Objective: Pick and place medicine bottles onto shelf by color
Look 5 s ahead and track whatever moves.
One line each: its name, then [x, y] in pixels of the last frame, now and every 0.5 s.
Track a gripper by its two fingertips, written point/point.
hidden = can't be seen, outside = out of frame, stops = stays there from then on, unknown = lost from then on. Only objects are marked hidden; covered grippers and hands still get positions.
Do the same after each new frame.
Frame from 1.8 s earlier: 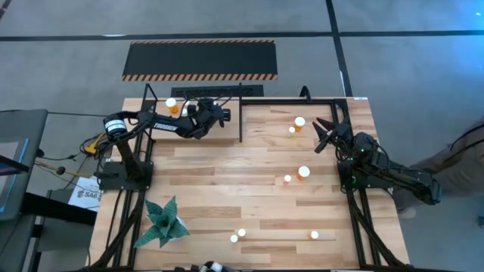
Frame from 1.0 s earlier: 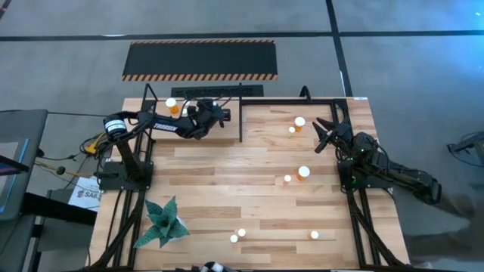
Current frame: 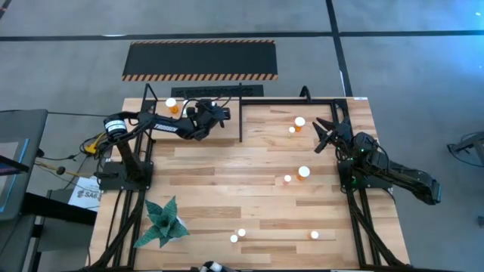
robot's left gripper: [211, 104]/[217, 104] [212, 104]/[218, 104] [212, 103]/[218, 103] [211, 103]/[219, 104] [213, 96]/[222, 98] [218, 115]/[224, 121] [227, 146]/[230, 156] [228, 157]/[230, 167] [229, 153]/[231, 163] [229, 142]/[231, 152] [227, 130]/[230, 139]
robot's right gripper: [313, 123]/[317, 119] [313, 123]/[317, 119] [313, 123]/[317, 119] [313, 123]/[317, 119] [313, 123]/[317, 119] [313, 123]/[317, 119] [313, 123]/[317, 119] [313, 123]/[317, 119] [315, 121]/[317, 119] [316, 120]/[317, 118] [318, 114]/[320, 111]

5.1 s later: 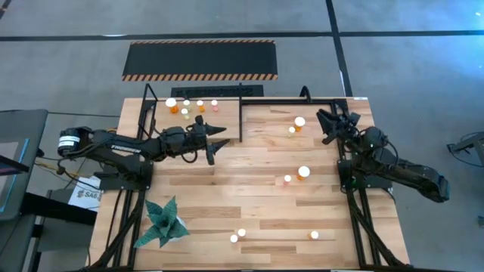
robot's right gripper: [317, 112]/[320, 109] [310, 104]/[319, 102] [304, 104]/[315, 104] [297, 115]/[308, 115] [291, 119]/[302, 119] [291, 114]/[301, 114] [292, 115]/[303, 115] [291, 120]/[302, 119] stops

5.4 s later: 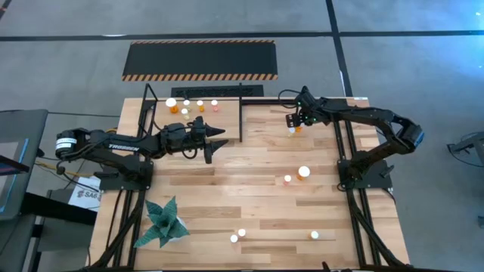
small green medicine bottle: [291, 132] [291, 132] [291, 132] [282, 132] [276, 132] [276, 132] [276, 132] hidden hidden hidden [276, 132]
robot's left gripper: [226, 131]/[228, 140] [226, 131]/[228, 140] [226, 132]/[228, 141] [226, 132]/[228, 141] [225, 131]/[228, 139] [225, 131]/[228, 139] [225, 131]/[228, 139] [225, 132]/[228, 141] [224, 138]/[227, 146] [227, 156]/[228, 165] [227, 165]/[227, 174]
robot's right gripper: [293, 121]/[304, 119] [294, 122]/[305, 120] [293, 123]/[305, 121] [289, 129]/[300, 127] [289, 125]/[300, 123] [287, 129]/[297, 127] [286, 131]/[295, 128] [274, 140]/[282, 136] [251, 159]/[258, 153] [244, 172]/[249, 165] [240, 173]/[244, 164]

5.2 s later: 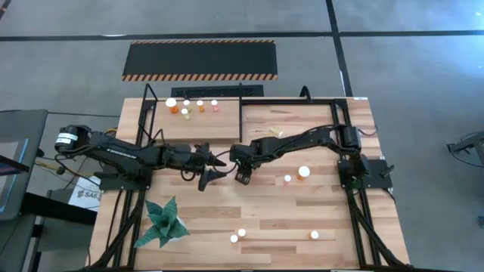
robot's right gripper: [241, 171]/[245, 162] [241, 169]/[246, 159] [246, 159]/[252, 149] [276, 138]/[284, 129] [276, 133]/[284, 126] [274, 140]/[282, 133] [276, 139]/[282, 133] [284, 140]/[287, 137] [301, 144]/[305, 139] [307, 153]/[311, 148] [309, 160]/[314, 156]

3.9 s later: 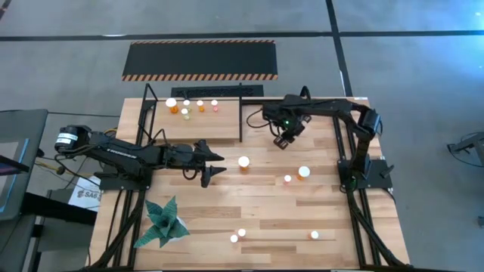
robot's right gripper: [295, 142]/[299, 138] [306, 150]/[310, 145] [308, 160]/[314, 156] [310, 163]/[316, 160] [313, 163]/[319, 161] [313, 163]/[319, 160] [313, 167]/[320, 165] [310, 166]/[316, 164] [305, 154]/[310, 151] [277, 143]/[281, 138] [256, 156]/[257, 150]

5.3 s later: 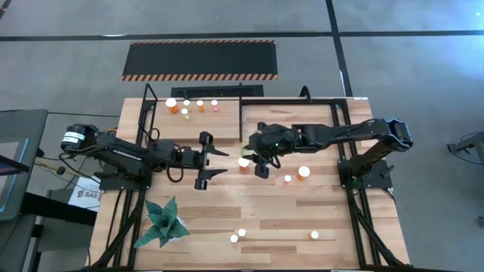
small green medicine bottle: [247, 152] [242, 154] [239, 154] [239, 152] [238, 153] [239, 154] [239, 155] [239, 156] [239, 156] [238, 160] [235, 152]
robot's left gripper: [229, 156]/[228, 169] [230, 150]/[230, 165] [232, 145]/[233, 162] [232, 144]/[232, 162] [241, 146]/[242, 163] [241, 146]/[241, 161] [241, 149]/[241, 159] [241, 152]/[242, 157] [242, 153]/[242, 158] [244, 158]/[245, 162] [243, 153]/[242, 154]
robot's right gripper: [243, 158]/[244, 150] [240, 160]/[241, 153] [237, 159]/[238, 151] [235, 157]/[235, 149] [235, 158]/[235, 150] [236, 161]/[236, 153] [238, 162]/[238, 154] [238, 162]/[238, 154] [239, 163]/[239, 154] [256, 157]/[261, 148] [250, 174]/[257, 171]

